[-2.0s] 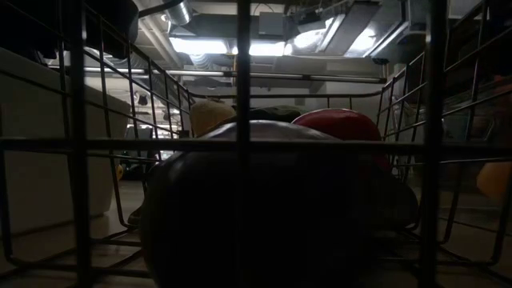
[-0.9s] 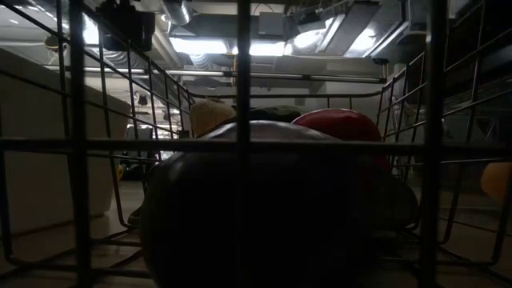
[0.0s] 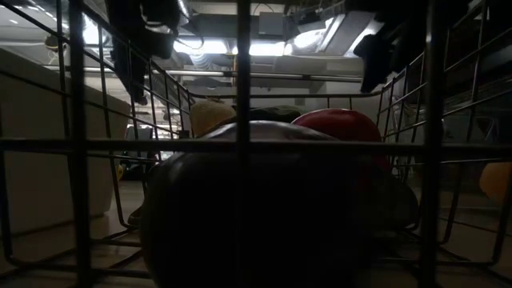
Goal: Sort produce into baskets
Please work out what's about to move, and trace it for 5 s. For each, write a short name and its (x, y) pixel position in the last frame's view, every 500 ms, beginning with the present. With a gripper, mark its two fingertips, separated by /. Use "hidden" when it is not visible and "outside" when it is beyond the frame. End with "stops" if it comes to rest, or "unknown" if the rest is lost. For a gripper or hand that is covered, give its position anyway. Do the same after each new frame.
yellow fruit: (118, 171) (118, 171) (118, 171) (118, 171) (118, 171) (121, 171) hidden hidden hidden (268, 51) (277, 20)
robot's left gripper: (138, 101)/(140, 97) (117, 133)/(113, 133) (117, 157)/(109, 159) (119, 167)/(111, 171) (119, 167)/(111, 171) (120, 167)/(116, 171) (140, 163)/(141, 164) (203, 132)/(208, 123) (253, 90)/(256, 72) (270, 59)/(271, 34) (282, 26)/outside
robot's right gripper: (397, 73)/(366, 94) (385, 78)/(360, 98) (385, 78)/(360, 98) (385, 78)/(360, 98) (387, 79)/(362, 99) (387, 79)/(362, 99) (391, 77)/(364, 99) (383, 77)/(359, 97) (324, 61)/(314, 71) (294, 31)/(283, 30) (289, 2)/(273, 7)

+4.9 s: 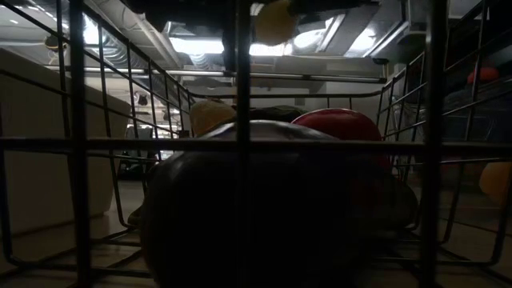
yellow fruit: (276, 22) (280, 8) (280, 8) (283, 9) (316, 13) (434, 15) (502, 48) (500, 100) (501, 105) (488, 140) (469, 191)
robot's left gripper: (281, 31)/(279, 2) (287, 12)/outside (287, 12)/outside (288, 15)/outside (288, 22)/outside (285, 28)/outside stops
robot's right gripper: (290, 11)/(276, 14) outside/(268, 1) outside/(267, 0) outside/(268, 1) (305, 3)/(288, 12) outside/(400, 17) outside/(485, 71) outside/(477, 132) outside/(481, 133) outside/(472, 136) outside/(481, 135)

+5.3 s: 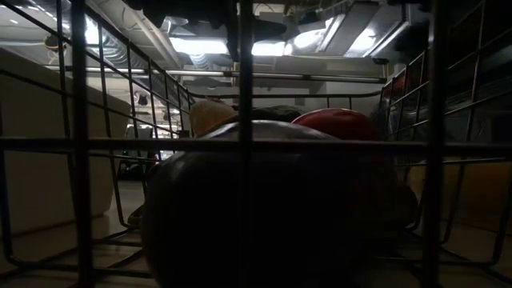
orange carrot: hidden hidden hidden hidden hidden hidden hidden hidden (256, 20) (244, 39) (224, 72)
robot's left gripper: (286, 28)/outside (286, 34)/outside (258, 89)/(270, 61) (229, 141)/(252, 119) (240, 181)/(266, 160) (219, 195)/(245, 180) (223, 190)/(237, 183) (234, 163)/(247, 153) (263, 71)/(273, 50) (276, 10)/outside (276, 81)/(284, 40)
robot's right gripper: (479, 66)/(426, 93) (369, 82)/(369, 85) (355, 101)/(359, 101) (334, 100)/(339, 103) (334, 100)/(340, 104) (335, 100)/(340, 104) (335, 101)/(339, 103) stops

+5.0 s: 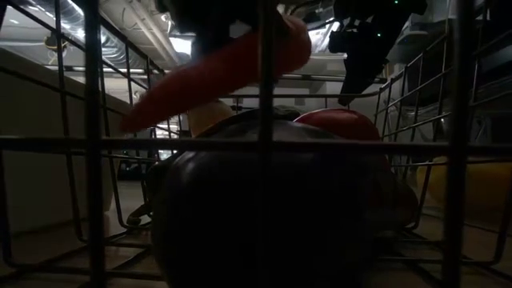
orange carrot: (224, 72) (290, 90) (374, 118) (374, 114) stops
robot's left gripper: (276, 81)/(284, 40) (290, 89)/(299, 38) (276, 59)/(280, 16) (190, 31)/(186, 21) (126, 47)/(125, 45) (113, 45)/(113, 45) (119, 58)/(119, 57) (125, 75)/(125, 75) stops

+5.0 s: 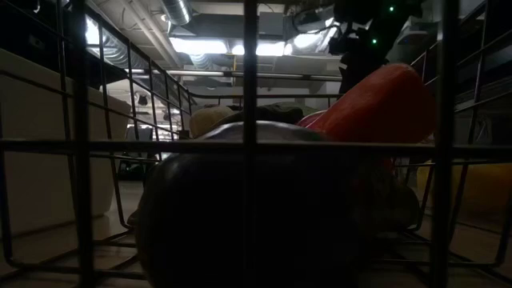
robot's right gripper: (337, 105)/(345, 104) (338, 109)/(351, 114) (335, 141)/(354, 142) (337, 158)/(358, 157) (338, 162)/(359, 161) (346, 165)/(371, 166) (351, 165)/(377, 163) (343, 169)/(370, 168) (337, 167)/(363, 166) (335, 169)/(362, 170) (334, 172)/(361, 172)

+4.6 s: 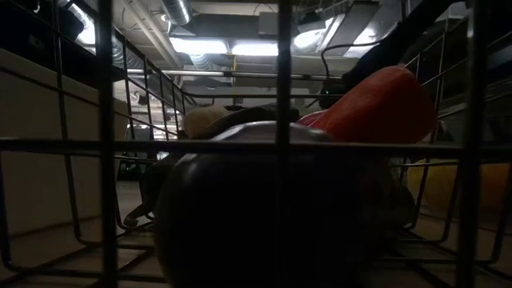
dark eggplant: hidden hidden hidden hidden hidden hidden hidden hidden hidden (266, 10) (262, 24)
robot's right gripper: (335, 173)/(362, 173) (335, 173)/(362, 172) (336, 173)/(361, 172) (339, 173)/(358, 172) (339, 164)/(359, 165) (334, 136)/(353, 138) (318, 109)/(336, 118) (296, 65)/(311, 86) outside/(294, 38) outside/(270, 26) outside/(269, 72)

